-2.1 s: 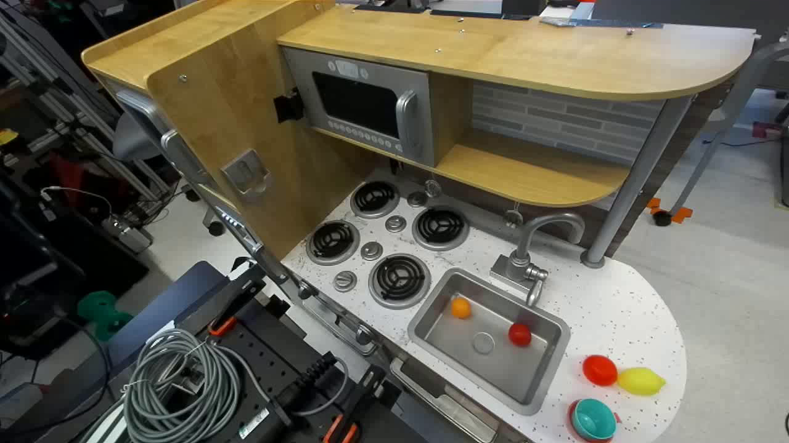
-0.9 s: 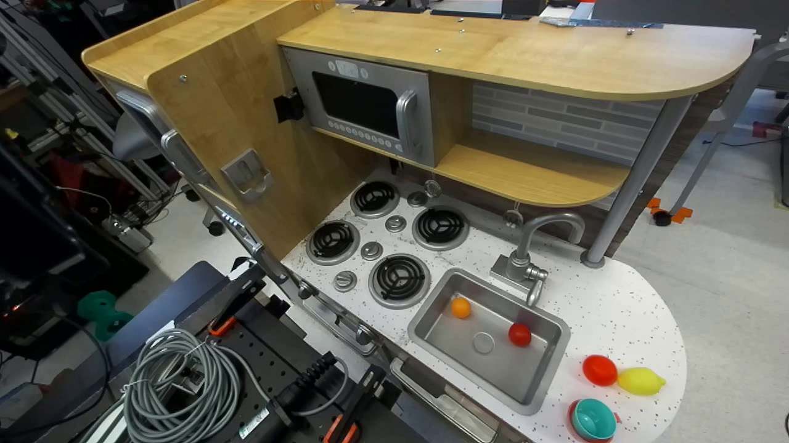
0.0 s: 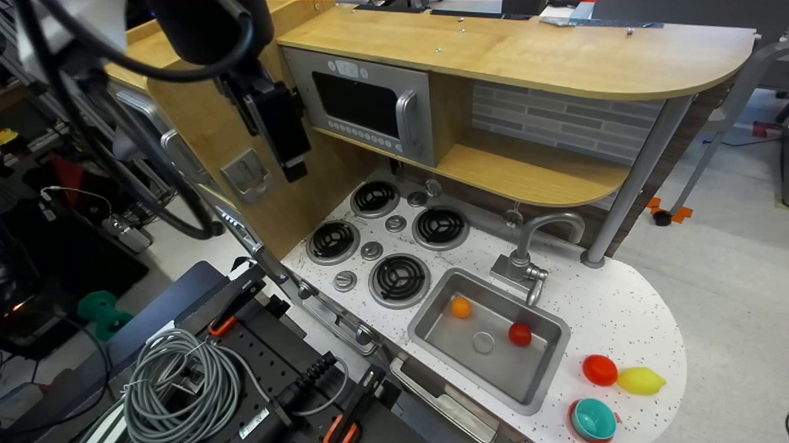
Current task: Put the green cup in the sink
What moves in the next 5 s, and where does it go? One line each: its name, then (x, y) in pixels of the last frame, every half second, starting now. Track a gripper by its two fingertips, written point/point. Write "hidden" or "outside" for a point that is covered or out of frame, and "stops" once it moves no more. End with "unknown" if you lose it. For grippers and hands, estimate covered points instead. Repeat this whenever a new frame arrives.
gripper: (298, 176)/(263, 135) (383, 200)/(339, 162) (442, 254)/(387, 209) (512, 290)/(445, 243) (546, 301)/(477, 264) (582, 341)/(507, 309) (600, 386)/(525, 349) (601, 417)/(529, 376) (601, 416)/(533, 377) (600, 417)/(535, 381) (599, 420)/(536, 384)

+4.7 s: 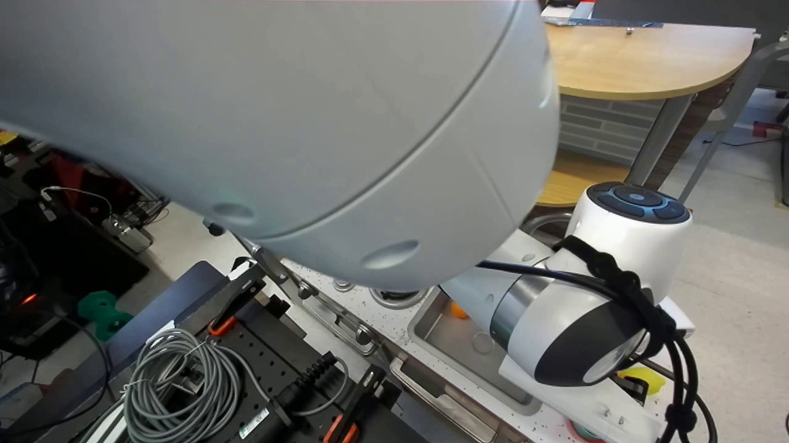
green cup: (593, 420) (592, 420) (585, 416) (585, 417) (592, 413) (582, 380) (544, 341) (486, 318) (461, 319) (460, 336) (458, 332)
gripper: (602, 418)/(537, 382) (593, 421)/(535, 387) (573, 415)/(551, 402) (569, 414)/(567, 412) (577, 413)/(575, 411) (590, 379)/(587, 377) (533, 331)/(531, 329) (473, 310)/(471, 309) (452, 315)/(450, 314) (453, 333)/(452, 333) (453, 329)/(452, 328)

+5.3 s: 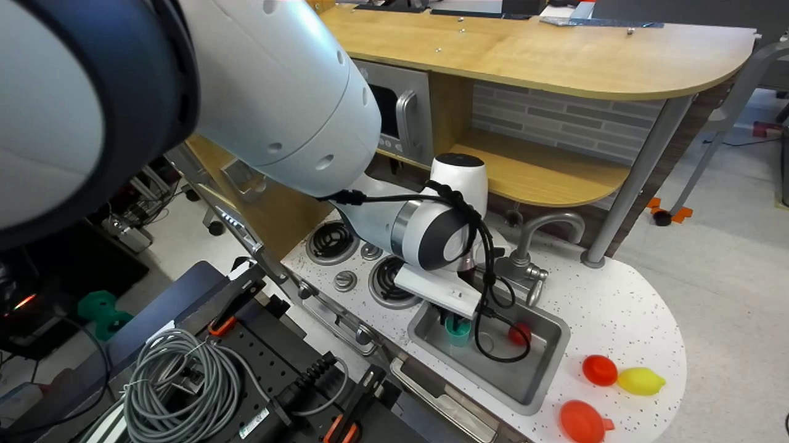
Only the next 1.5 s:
gripper: (457, 329)/(447, 324) (467, 338)/(434, 325) (460, 356)/(415, 334) (461, 377)/(414, 343)

